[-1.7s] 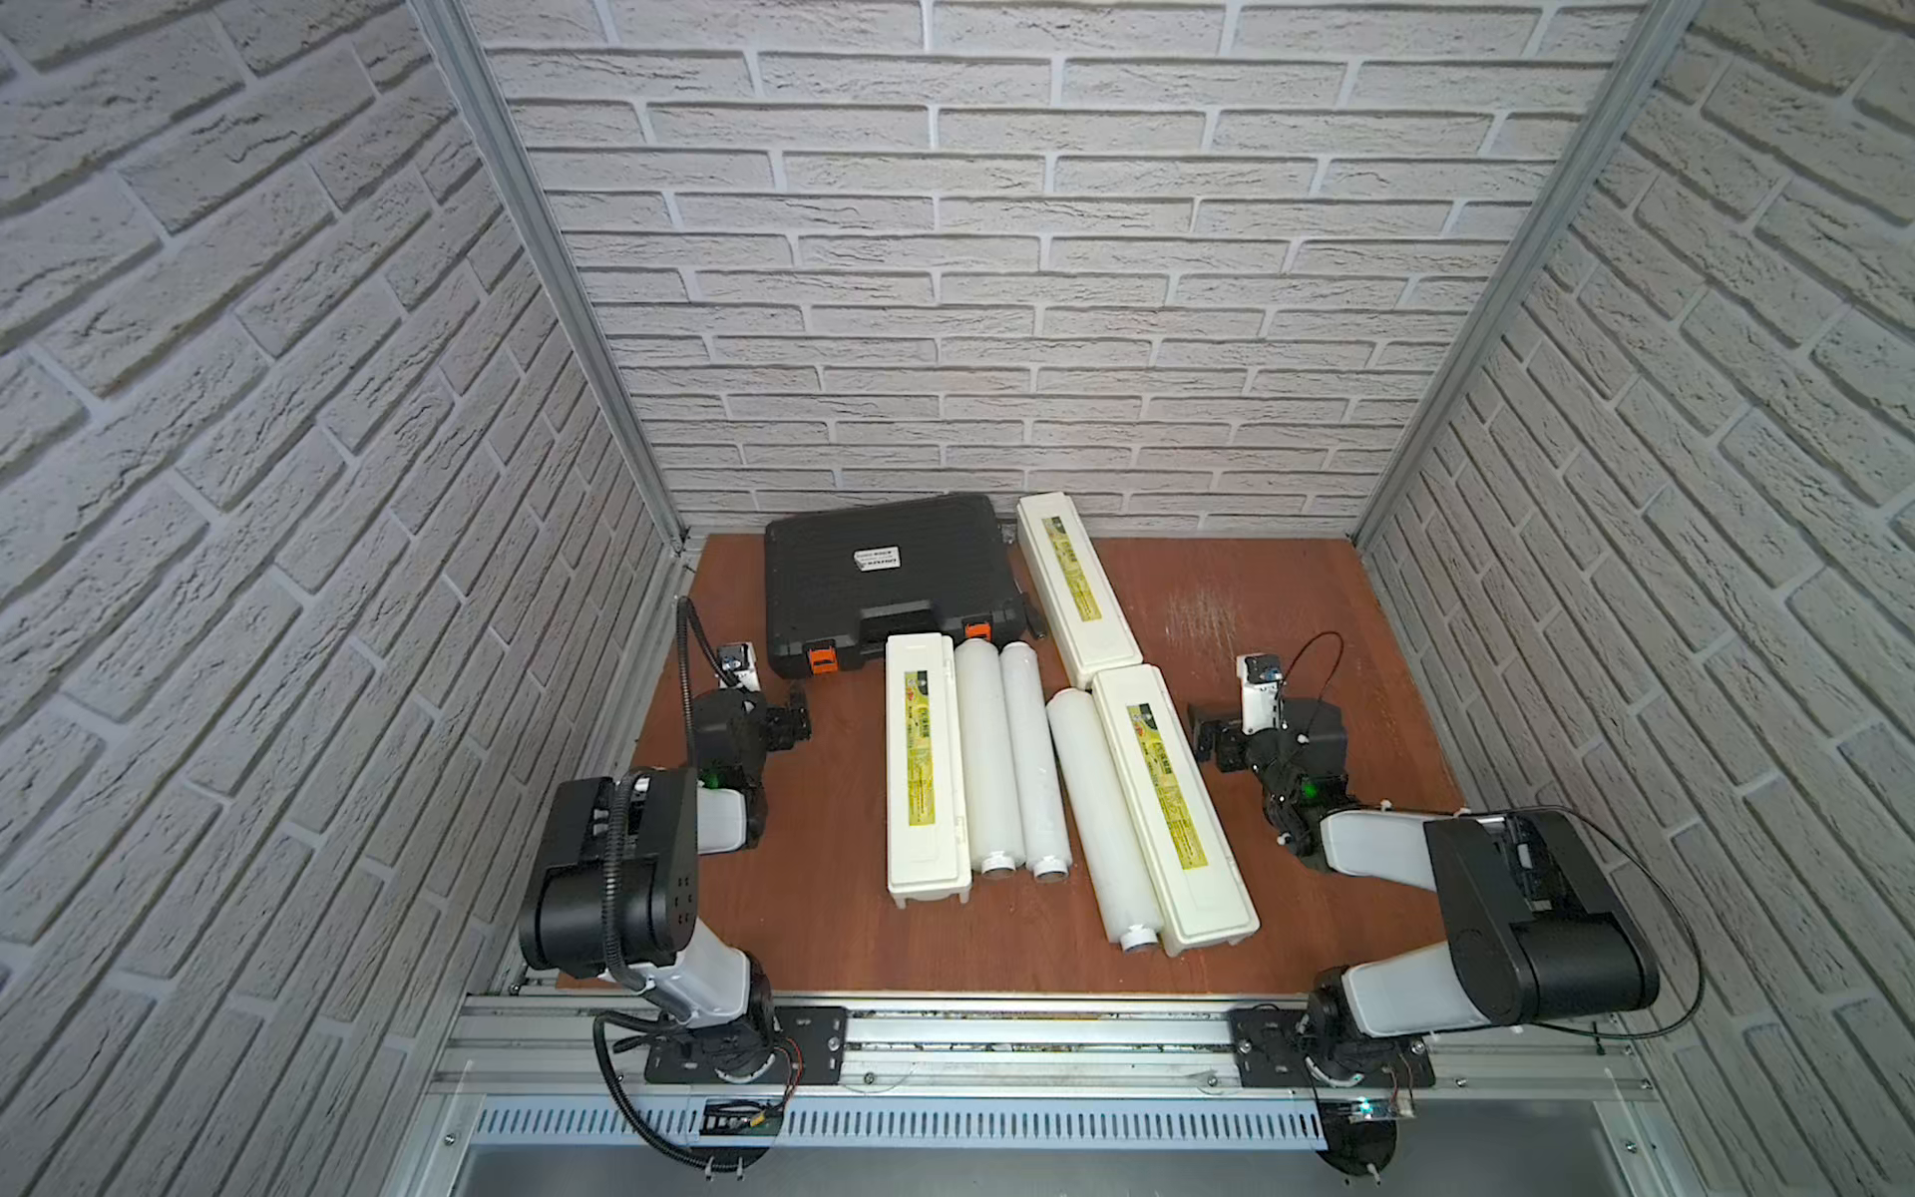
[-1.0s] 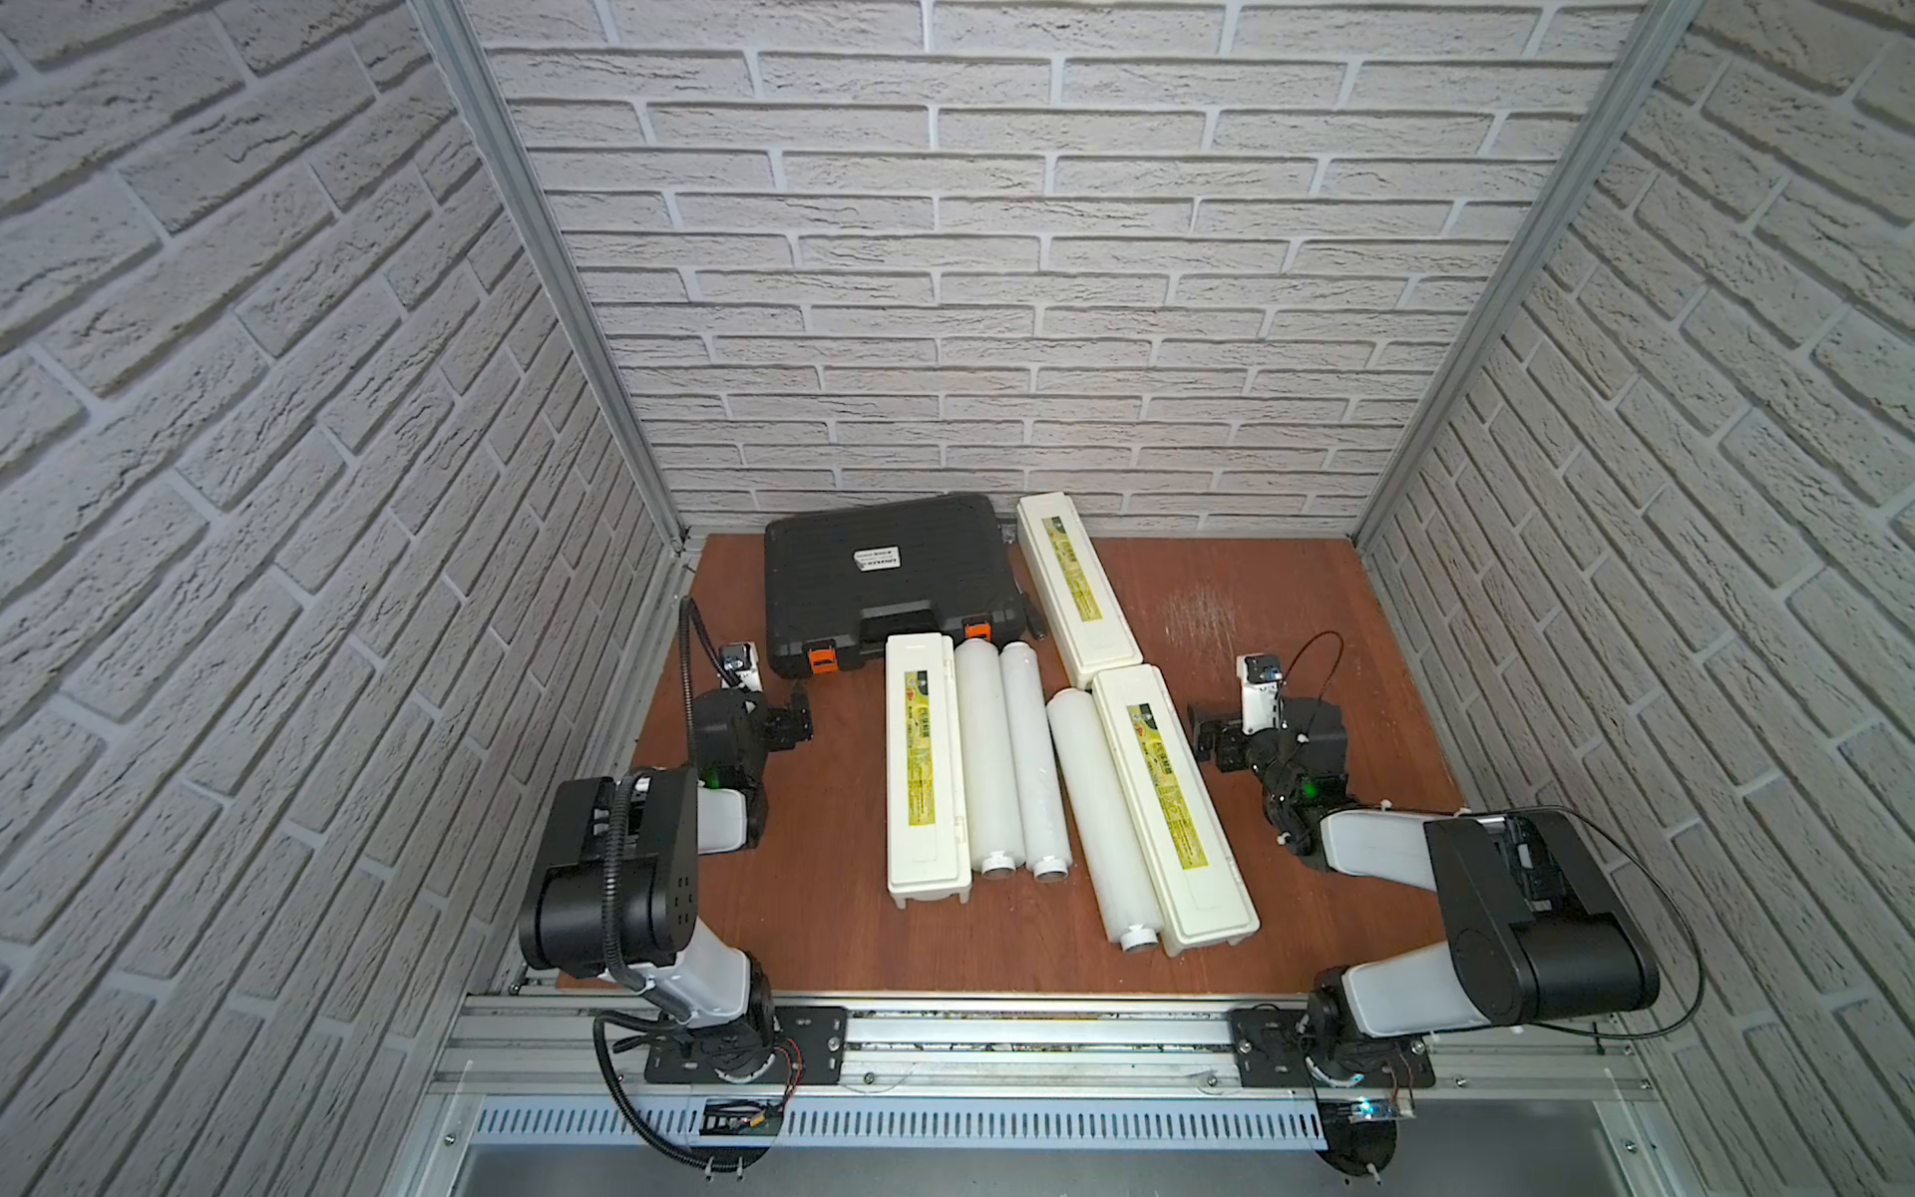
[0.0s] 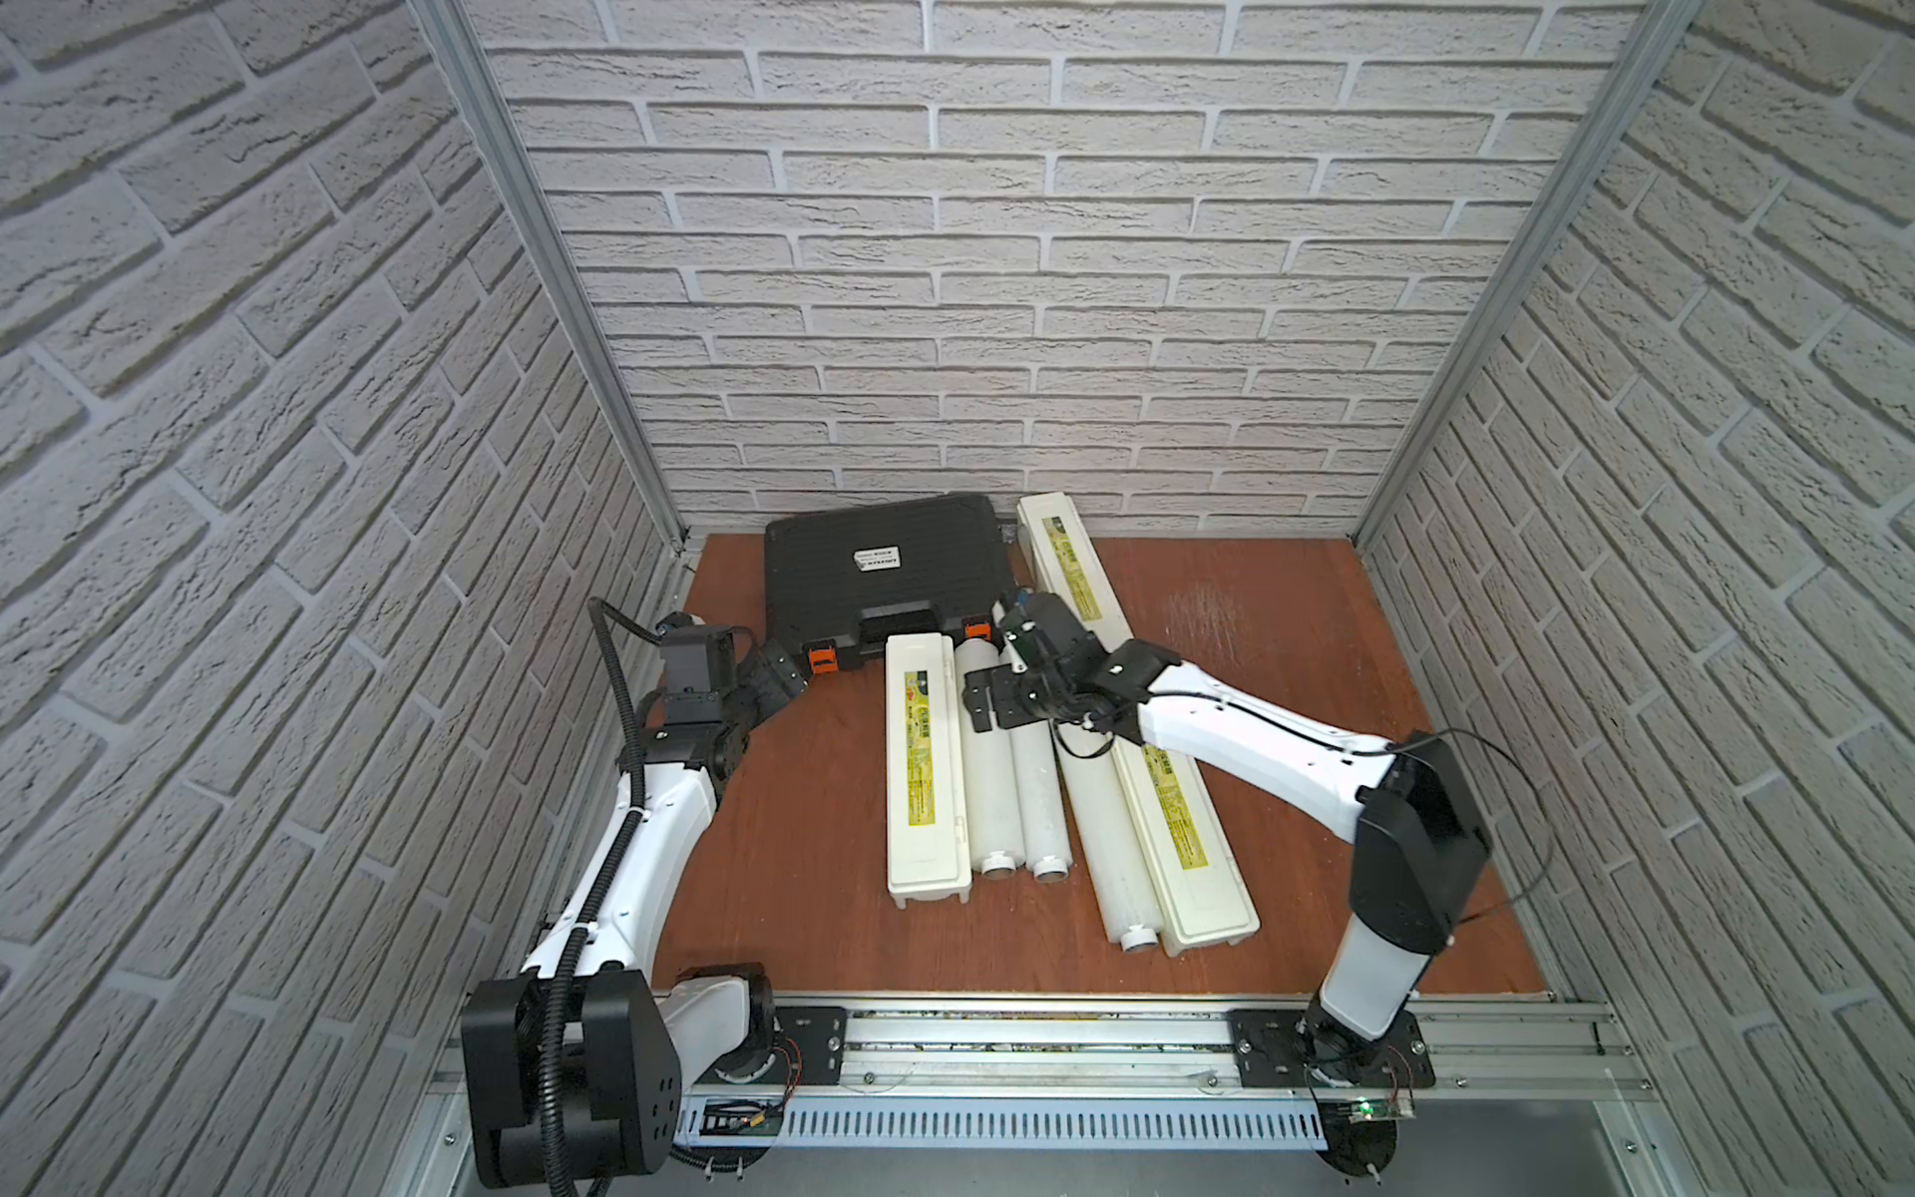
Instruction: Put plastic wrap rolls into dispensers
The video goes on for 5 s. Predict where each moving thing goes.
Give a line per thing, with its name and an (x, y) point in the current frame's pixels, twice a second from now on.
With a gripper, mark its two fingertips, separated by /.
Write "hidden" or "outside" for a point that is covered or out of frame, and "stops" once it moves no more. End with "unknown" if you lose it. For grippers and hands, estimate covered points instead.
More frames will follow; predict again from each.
cream dispenser base tray: (928, 772) (928, 772) (928, 772) (928, 772) (928, 772) (926, 772) (924, 772) (922, 772) (922, 782) (914, 789) (881, 752)
robot's left gripper: (726, 704)/(786, 659) (725, 700)/(781, 651) (713, 708)/(773, 661) (712, 714)/(773, 668) (711, 717)/(772, 670) (712, 716)/(773, 670) (732, 718)/(789, 673) (732, 721)/(791, 677) (730, 722)/(789, 678) (723, 722)/(783, 678) (709, 670)/(760, 625)
robot's right gripper: (967, 695)/(1036, 682) (873, 701)/(942, 688) (886, 696)/(955, 680) (868, 685)/(937, 671) (879, 686)/(947, 670) (883, 682)/(951, 667) (892, 663)/(962, 661) (874, 686)/(941, 684) (872, 704)/(939, 691) (858, 712)/(918, 698) (839, 685)/(893, 680)

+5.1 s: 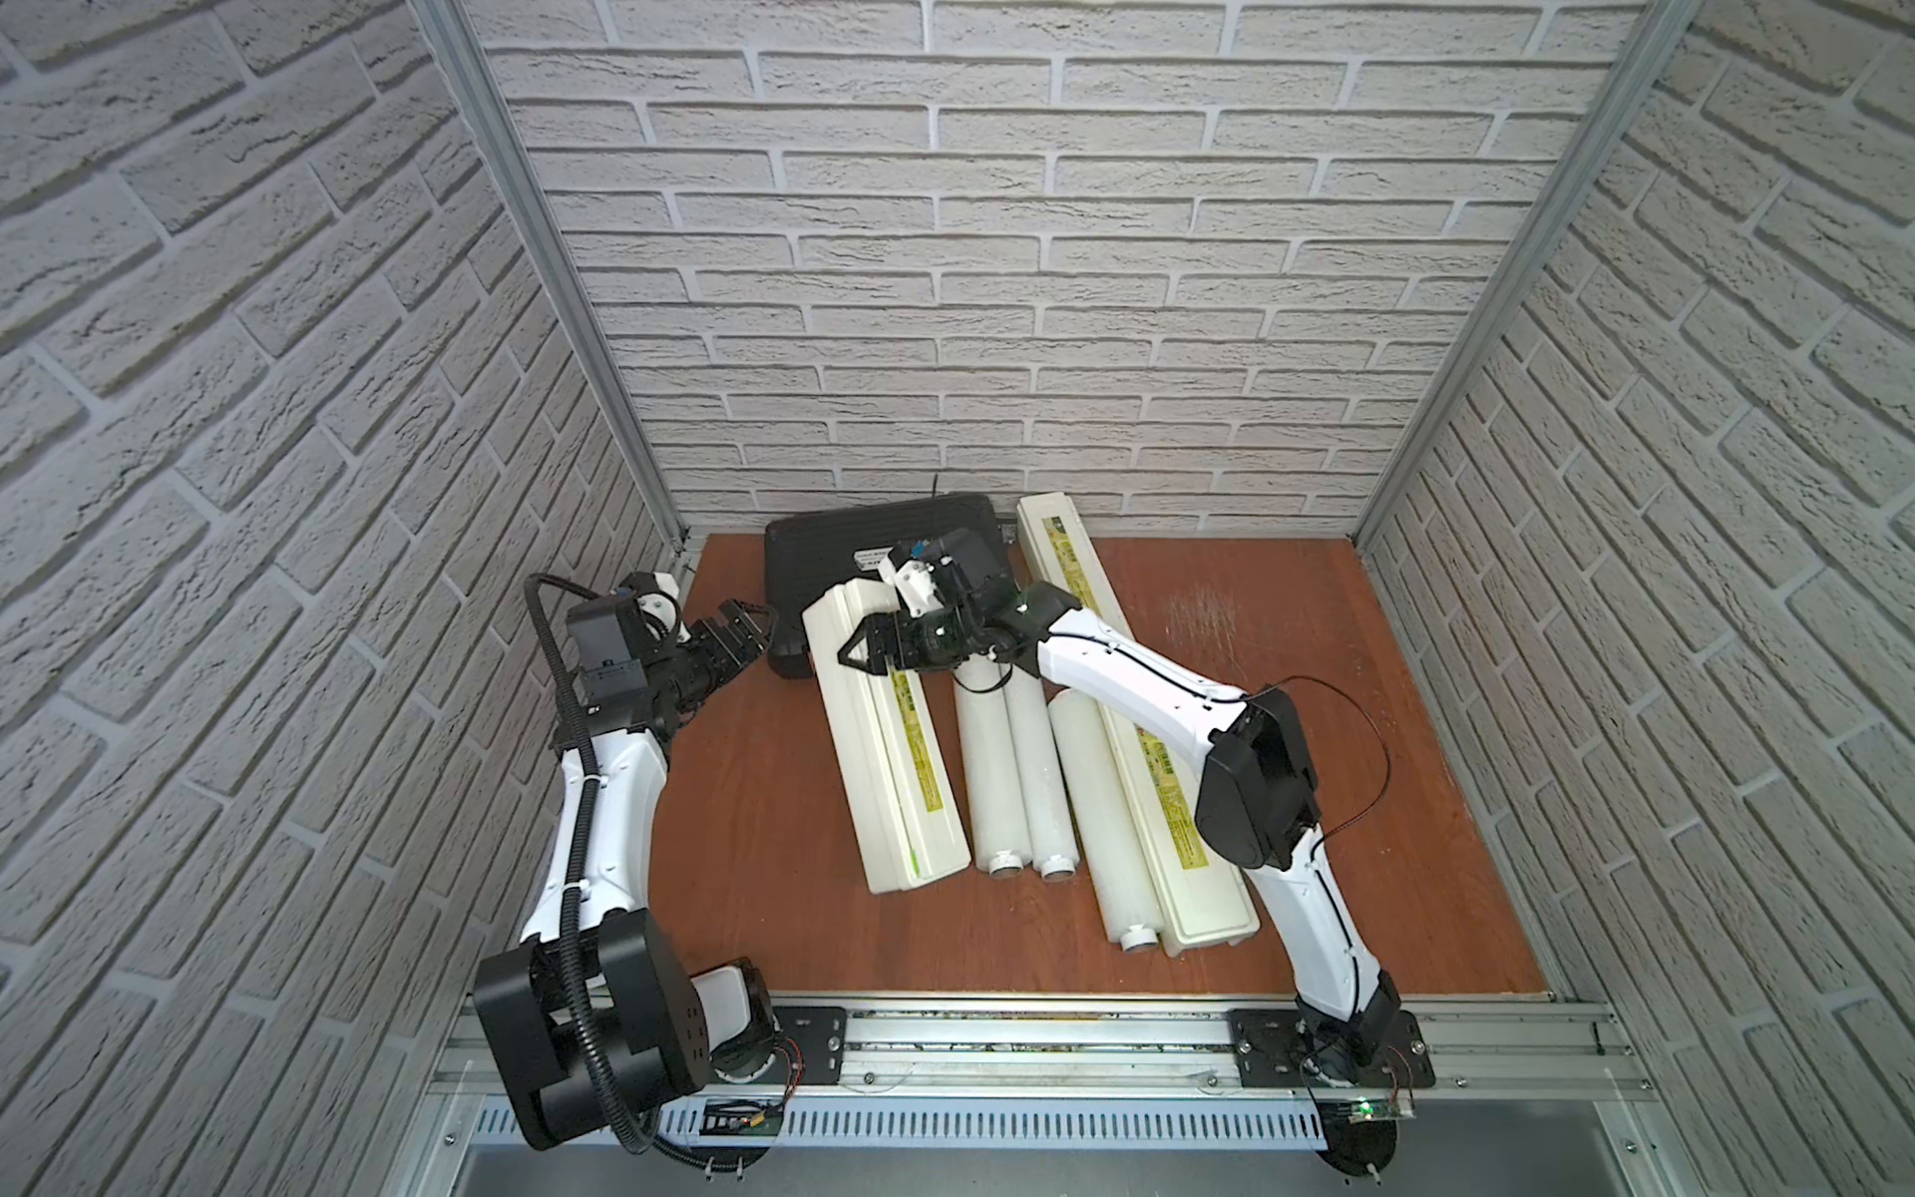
cream dispenser lid with yellow label: (904, 733) (922, 691) (963, 640) (969, 640) (977, 643) (978, 658) (969, 679) (954, 706) (967, 708) (970, 732) (948, 771)
cream dispenser base tray: (874, 742) (892, 700) (928, 655) (933, 655) (942, 657) (948, 667) (930, 694) (907, 727) (889, 785) (864, 817) (860, 817)
robot's left gripper: (724, 655)/(769, 613) (800, 618)/(831, 591) (859, 587)/(875, 565) (892, 570)/(904, 554) (895, 572)/(916, 555) (900, 582)/(936, 562) (889, 596)/(940, 577) (875, 629)/(914, 611) (867, 707)/(900, 690) (817, 739)/(861, 713) (790, 745)/(832, 720)
robot's right gripper: (845, 652)/(894, 652) (870, 611)/(902, 614) (911, 568)/(924, 575) (914, 570)/(920, 581) (921, 573)/(925, 585) (922, 586)/(932, 600) (918, 606)/(938, 618) (908, 632)/(936, 645) (920, 631)/(957, 644) (898, 664)/(948, 667) (892, 717)/(946, 714)

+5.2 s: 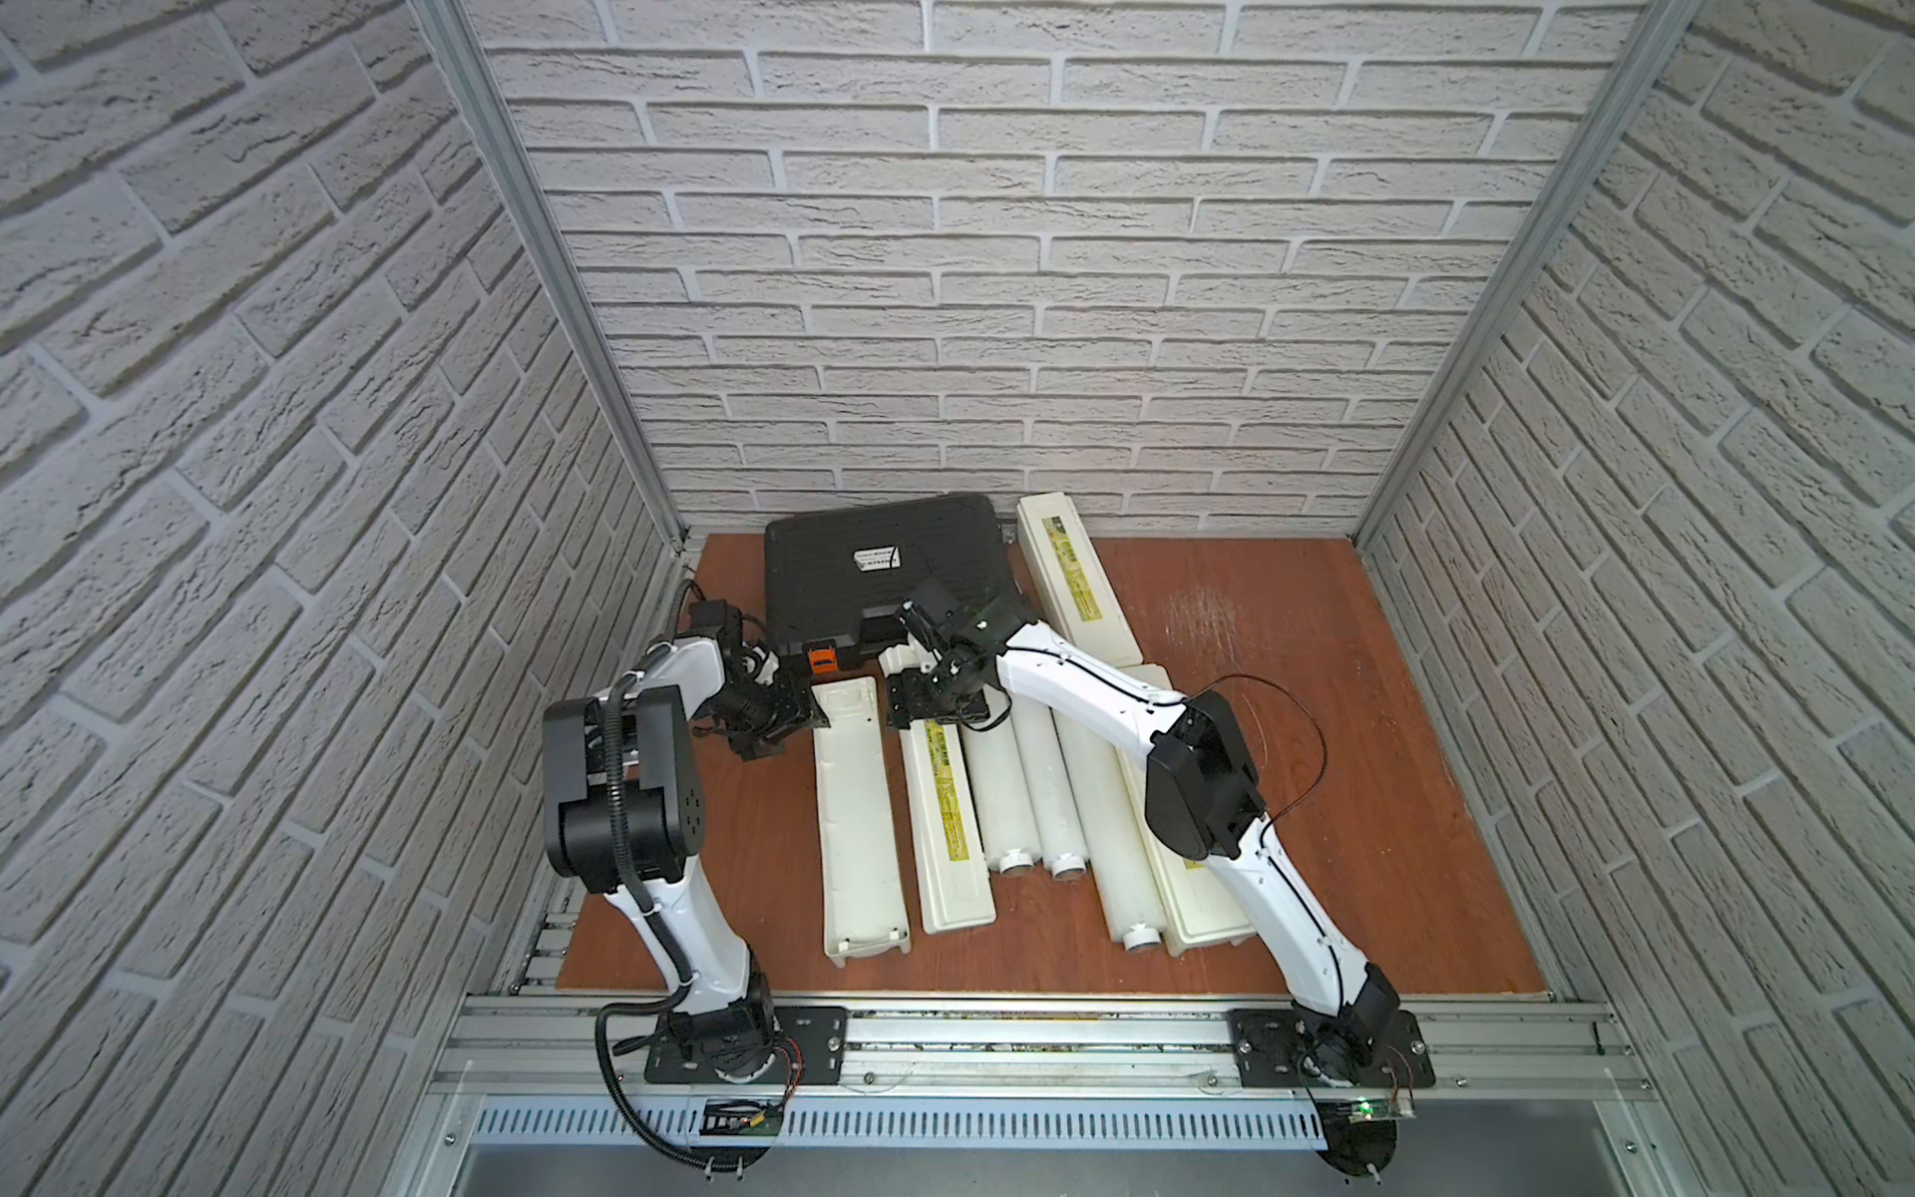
white plastic wrap roll: (996, 754) (998, 754) (1000, 754) (1002, 754) (1002, 754) (1002, 754) (999, 754) (1005, 760) (911, 752) (865, 780) (862, 808)
robot's left gripper: (785, 747)/(825, 723) (784, 742)/(825, 717) (790, 747)/(830, 720) (794, 746)/(832, 718) (806, 755)/(846, 720) (821, 772)/(861, 733) (826, 749)/(864, 710) (810, 714)/(855, 674) (771, 719)/(818, 675) (745, 742)/(791, 692) (746, 745)/(791, 694)
robot's right gripper: (893, 720)/(948, 715) (893, 724)/(947, 719) (878, 730)/(943, 722) (884, 717)/(949, 708) (960, 709)/(1020, 698) (972, 732)/(1020, 722) (971, 750)/(1019, 740) (975, 753)/(1022, 743) (899, 707)/(952, 705) (816, 776)/(867, 775) (823, 785)/(874, 786)

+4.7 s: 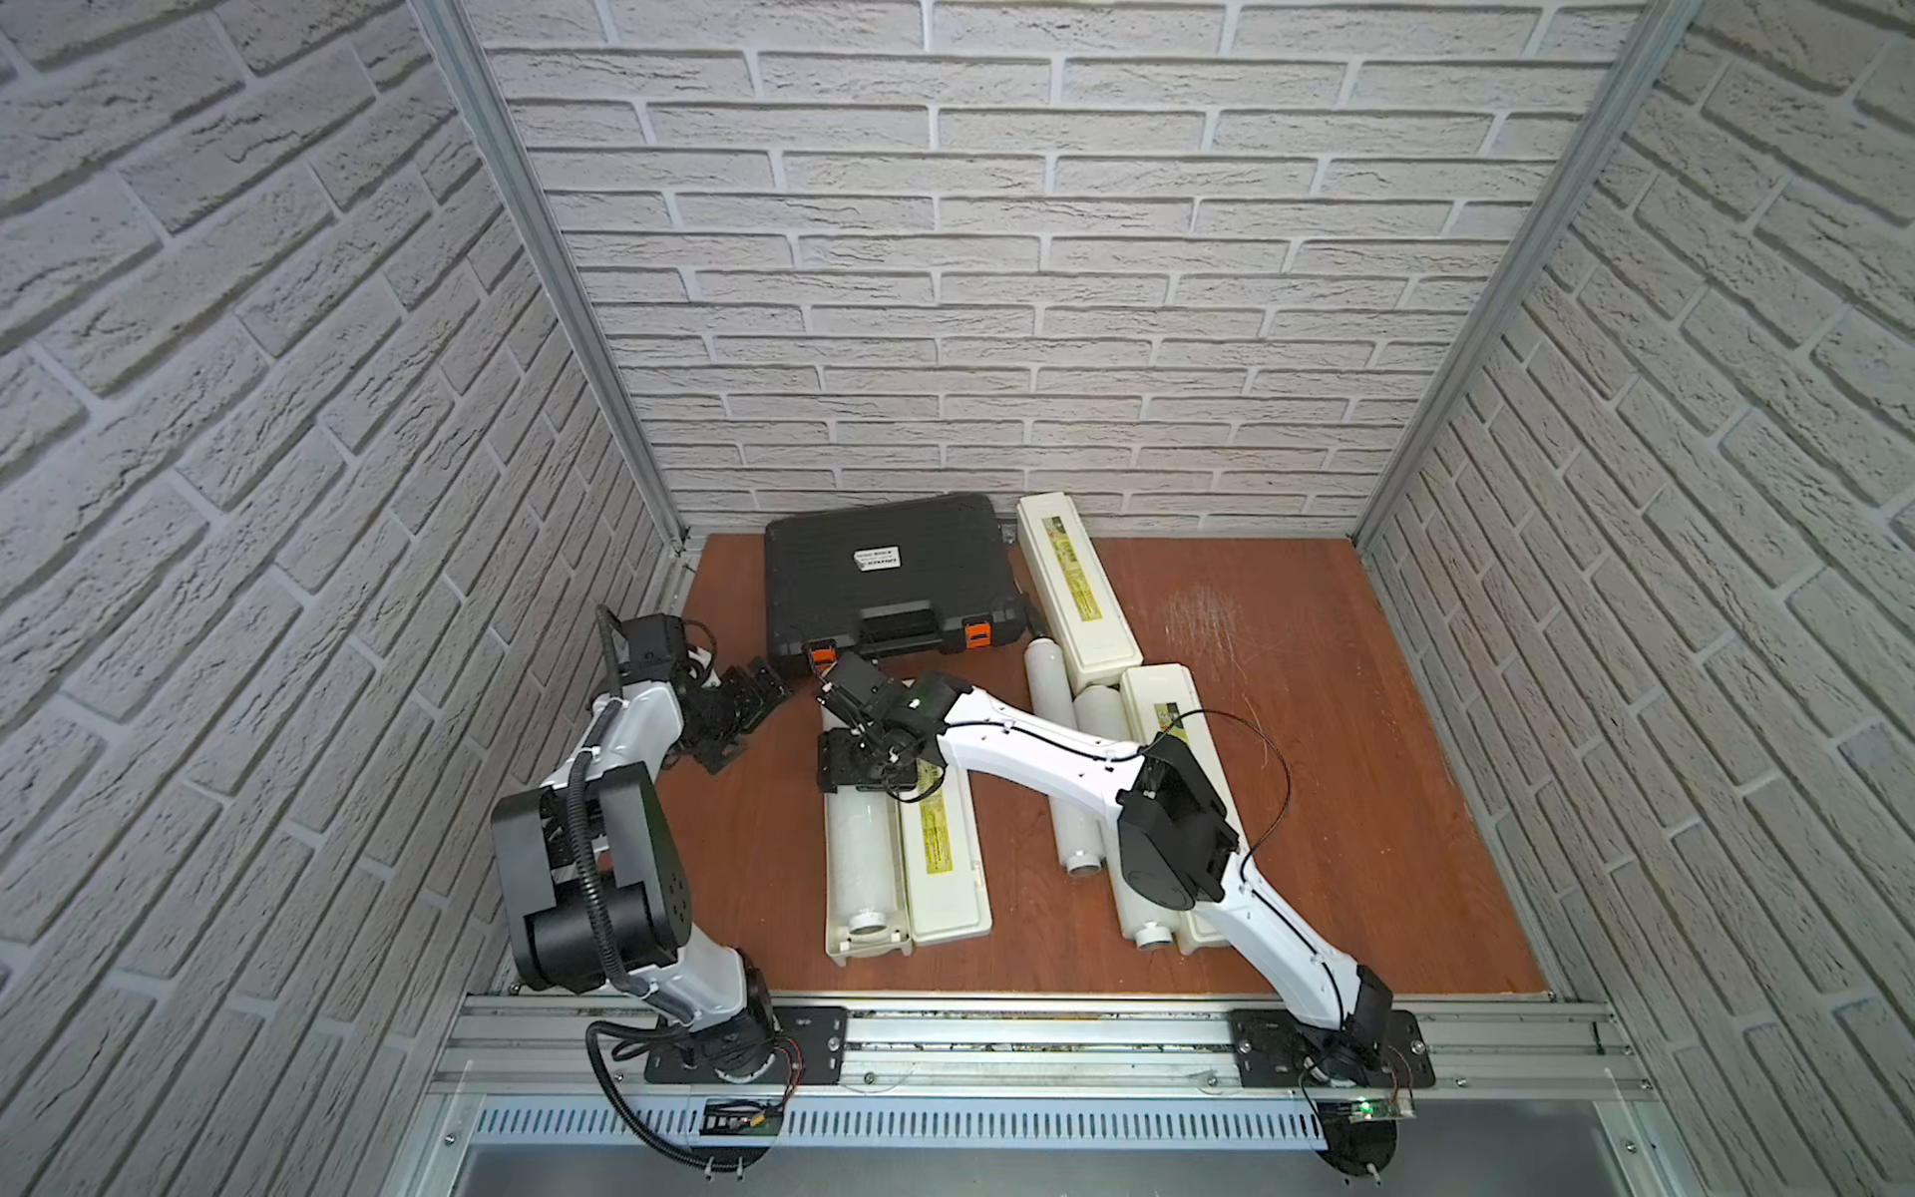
cream dispenser lid with yellow label: (937, 808) (944, 808) (952, 808) (952, 808) (952, 808) (952, 808) (952, 808) (969, 799) (995, 771) (1003, 736) (1008, 728)
cream dispenser base tray: (865, 817) (871, 820) (877, 823) (877, 823) (877, 823) (877, 823) (877, 823) (879, 819) (898, 810) (922, 796) (932, 790)
white plastic wrap roll: (859, 802) (865, 812) (871, 823) (875, 821) (877, 820) (877, 820) (877, 820) (881, 818) (901, 808) (925, 793) (935, 787)
robot's left gripper: (745, 743)/(790, 692) (747, 745)/(791, 693) (753, 743)/(797, 691) (785, 747)/(829, 697) (821, 785)/(865, 733) (833, 814)/(882, 763) (823, 820)/(871, 768) (836, 824)/(880, 771) (858, 815)/(894, 760) (885, 782)/(923, 731) (873, 750)/(918, 706)
robot's right gripper: (819, 778)/(870, 779) (826, 790)/(877, 791) (822, 793)/(893, 796) (817, 770)/(893, 764) (921, 743)/(994, 729) (929, 766)/(996, 749) (910, 751)/(976, 739) (920, 750)/(985, 735) (962, 725)/(1020, 713) (968, 664)/(1028, 653) (967, 678)/(1024, 664)

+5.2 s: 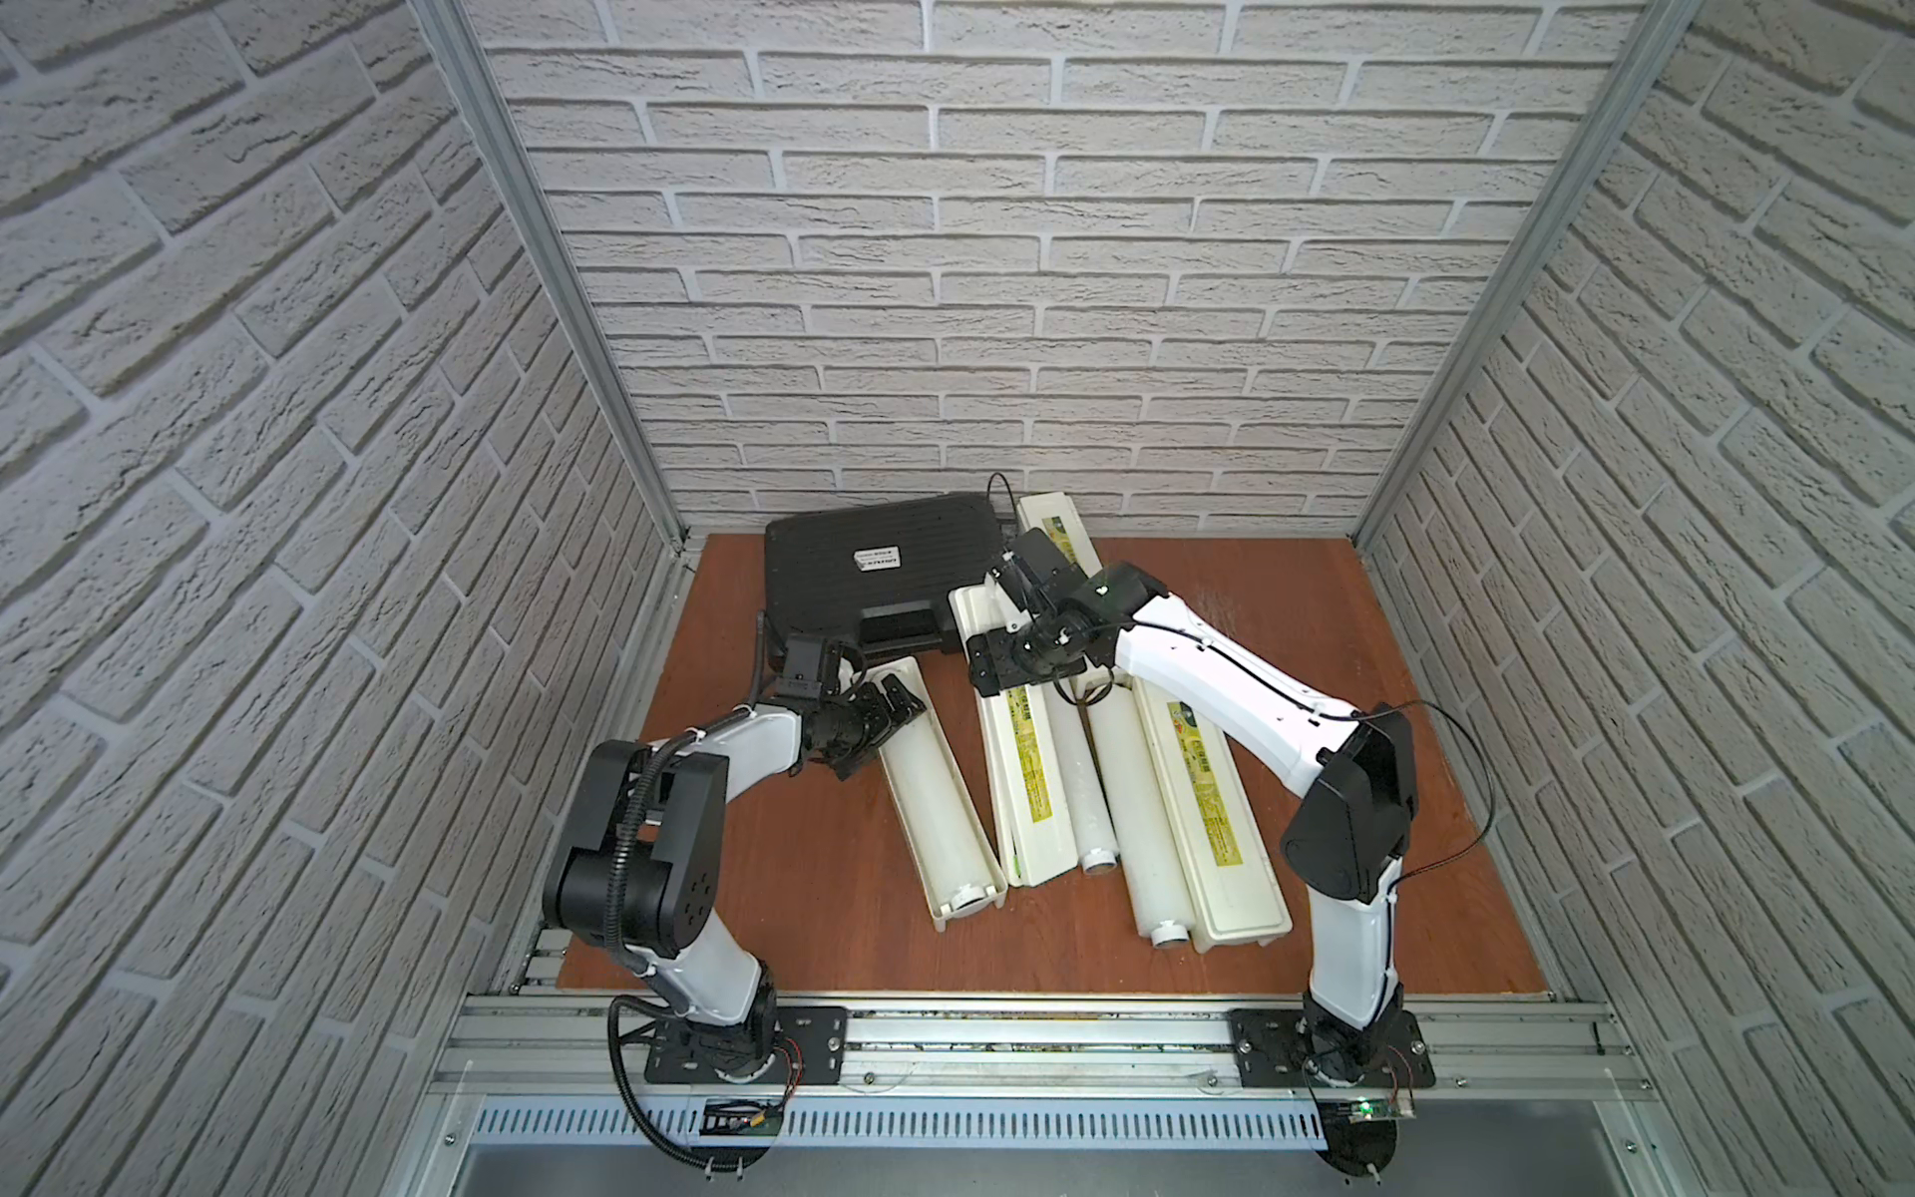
cream dispenser lid with yellow label: (1014, 730) (977, 752) (955, 764) (948, 766) (951, 769) (949, 769) (953, 764) (970, 765) (982, 771) (986, 779) (968, 793)
robot's left gripper: (877, 750)/(923, 708) (839, 715)/(889, 677) (807, 727)/(859, 690) (833, 762)/(888, 727) (799, 734)/(843, 684) (812, 714)/(848, 665) (828, 703)/(861, 661) (855, 701)/(885, 662) (885, 717)/(918, 676) (828, 720)/(875, 673) (819, 766)/(866, 718)
robot's right gripper: (975, 676)/(1034, 662) (969, 681)/(1030, 667) (902, 716)/(961, 702) (901, 708)/(962, 695) (902, 709)/(963, 697) (901, 712)/(962, 700) (907, 704)/(967, 695) (925, 698)/(985, 690) (938, 714)/(999, 706) (937, 717)/(1000, 711) (917, 732)/(979, 724)

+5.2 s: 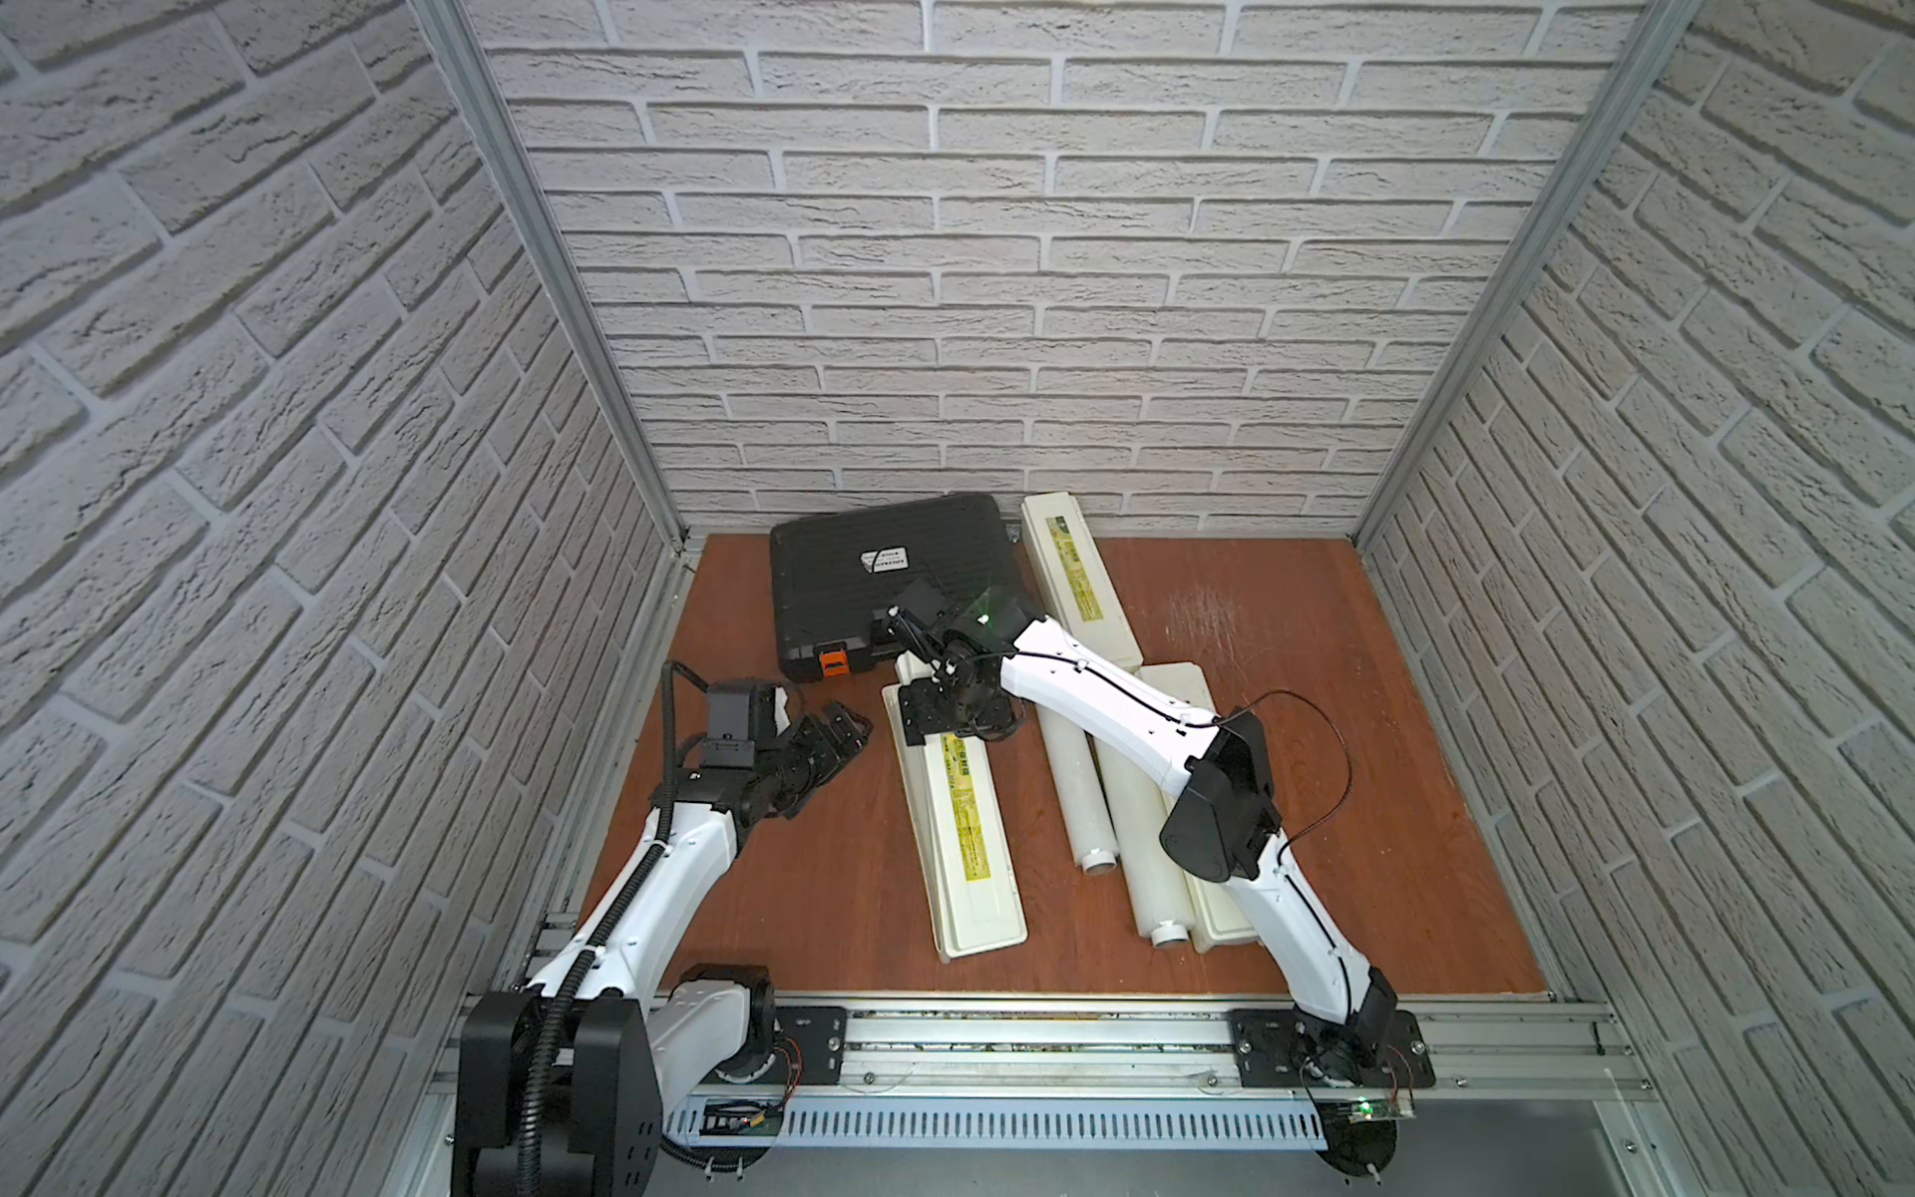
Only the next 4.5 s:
cream dispenser lid with yellow label: (961, 799) (950, 803) (946, 805) (946, 805) (948, 805) (948, 805) (929, 805) (908, 805) (895, 798) (882, 786)
cream dispenser base tray: (943, 817) (945, 817) (946, 817) (946, 817) (948, 817) (948, 817) (929, 817) (908, 815) (895, 806) (882, 795)
robot's left gripper: (821, 773)/(868, 726) (830, 797)/(875, 748) (835, 802)/(880, 752) (845, 778)/(890, 731) (851, 752)/(895, 706) (886, 746)/(928, 704) (901, 758)/(940, 718) (883, 772)/(928, 735) (883, 756)/(918, 722) (887, 700)/(908, 678)
robot's right gripper: (917, 736)/(978, 727) (898, 743)/(961, 736) (884, 733)/(955, 728) (898, 719)/(968, 722) (898, 709)/(964, 714) (945, 777)/(993, 774) (934, 818)/(959, 819) (925, 815)/(951, 817) (919, 768)/(945, 777) (909, 723)/(934, 738)

